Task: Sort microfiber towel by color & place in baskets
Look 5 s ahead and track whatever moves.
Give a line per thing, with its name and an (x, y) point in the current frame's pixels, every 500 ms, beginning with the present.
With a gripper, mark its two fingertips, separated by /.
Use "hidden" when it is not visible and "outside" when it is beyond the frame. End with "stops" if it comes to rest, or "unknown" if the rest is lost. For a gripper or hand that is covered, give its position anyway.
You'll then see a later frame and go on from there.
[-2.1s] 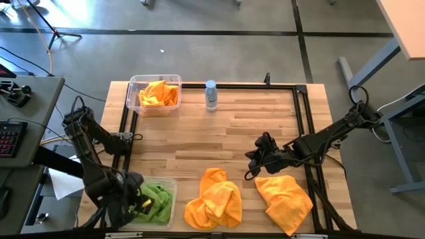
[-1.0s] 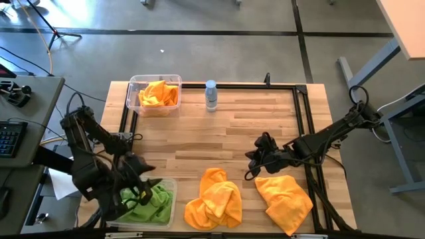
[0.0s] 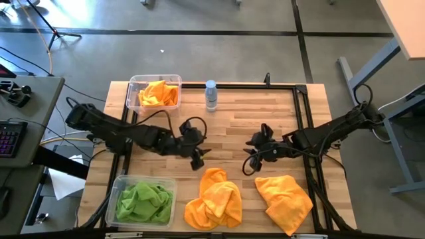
orange microfiber towel: (285, 202) (285, 202) (285, 202) (285, 202) (285, 202) (285, 201) (271, 181) (250, 164) (227, 149) stops
robot's left gripper: (207, 139)/(211, 150) (206, 142)/(208, 153) (199, 144)/(199, 155) (198, 147)/(197, 159) (202, 147)/(201, 159) (202, 145)/(201, 157) (202, 144)/(202, 156) (209, 141)/(207, 154) (229, 137)/(228, 150) (239, 137)/(238, 150) (237, 143)/(236, 147)
robot's right gripper: (244, 149)/(246, 144) (247, 153)/(250, 146) (266, 178)/(270, 175) (281, 194)/(284, 189) (280, 197)/(282, 192) (280, 195)/(281, 195) (280, 178)/(280, 178) (262, 154)/(262, 154) (237, 139)/(237, 139) (230, 138)/(230, 138) (231, 138)/(231, 138)

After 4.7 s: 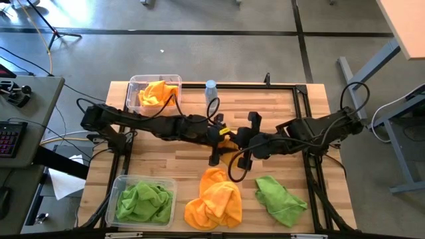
orange microfiber towel: (225, 148) (224, 150) (221, 149) (201, 134) (179, 113) (161, 96) (159, 95) (158, 94) (158, 95) (158, 96) (157, 99)
robot's left gripper: (239, 138)/(238, 150) (236, 146)/(236, 146) (230, 142)/(230, 142) (211, 125)/(211, 125) (187, 101)/(188, 101) (164, 77)/(164, 77) (158, 83)/(158, 83) (161, 94)/(161, 94) (160, 89)/(161, 89) (162, 89)/(162, 89) (159, 97)/(159, 97)
robot's right gripper: (230, 138)/(230, 138) (231, 138)/(232, 138) (254, 139)/(257, 131) (268, 155)/(268, 155) (265, 168)/(265, 168) (264, 148)/(264, 148) (264, 139)/(264, 139) stops

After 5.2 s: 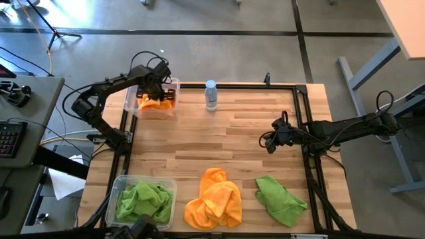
robot's left gripper: (160, 101)/(160, 101) (162, 100)/(163, 100) (160, 95)/(165, 95) (153, 87)/(158, 87) (153, 87)/(158, 87) (153, 89)/(158, 89) (154, 85)/(159, 84) (155, 85)/(160, 85) (152, 83)/(157, 83) (151, 85)/(160, 85) (147, 84)/(156, 83)

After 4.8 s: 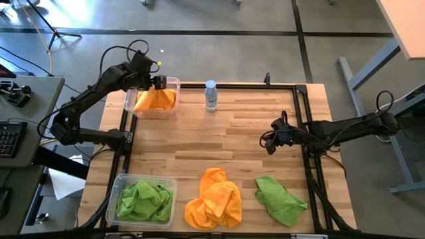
robot's left gripper: (152, 84)/(161, 85) (147, 76)/(156, 75) (147, 91)/(157, 90) (148, 105)/(158, 104) (151, 100)/(160, 99) (150, 95)/(159, 94) (178, 103)/(186, 107) (205, 130)/(210, 140) (208, 146)/(211, 157) (206, 153)/(206, 163) (204, 159)/(202, 170)
robot's right gripper: (263, 138)/(263, 138) (262, 139)/(262, 139) (262, 139)/(262, 139) (262, 139)/(262, 139) (262, 138)/(262, 138) (262, 139)/(262, 139) (262, 138)/(262, 138) (263, 142)/(263, 142) (266, 152)/(266, 152) (264, 170)/(264, 170) (257, 184)/(263, 179)

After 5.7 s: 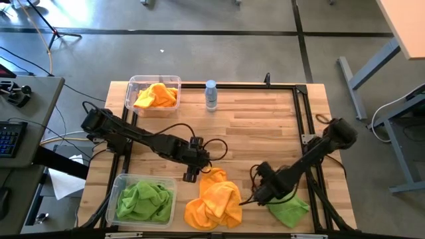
green microfiber towel: (284, 204) (263, 160) (253, 134) (254, 131) (258, 131) (249, 130) (221, 129) (186, 141) (154, 167) (135, 197) (139, 199)
robot's left gripper: (205, 157)/(203, 168) (212, 131)/(213, 143) (225, 111)/(228, 122) (255, 106)/(258, 119) (261, 118)/(264, 127) (246, 125)/(246, 125) (219, 120)/(219, 120) (183, 138)/(183, 138) (150, 167)/(150, 167) (120, 210)/(120, 210) (140, 196)/(140, 196)
robot's right gripper: (266, 182)/(267, 182) (267, 142)/(267, 142) (263, 113)/(263, 113) (255, 113)/(255, 113) (257, 106)/(257, 106) (267, 108)/(267, 108) (260, 139)/(262, 132) (258, 146)/(261, 140) (253, 153)/(256, 149) (251, 155)/(255, 152) (240, 168)/(244, 166)

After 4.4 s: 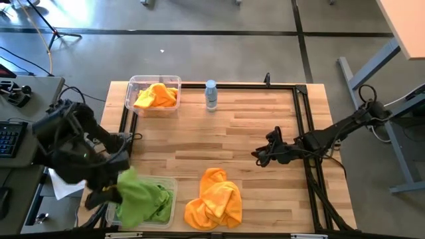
green microfiber towel: (135, 197) (138, 199) (141, 201) (144, 201) stops
robot's left gripper: (123, 202)/(123, 202) (139, 197)/(139, 197) (144, 195)/(144, 195) (143, 201)/(143, 201) (151, 201)/(151, 201) (153, 201)/(153, 201) (152, 200)/(154, 201) (145, 202)/(151, 204) (151, 196)/(155, 199) (163, 190)/(165, 196) (155, 196)/(158, 202)
robot's right gripper: (252, 153)/(256, 150) (243, 164)/(246, 162) (235, 180)/(238, 178) stops

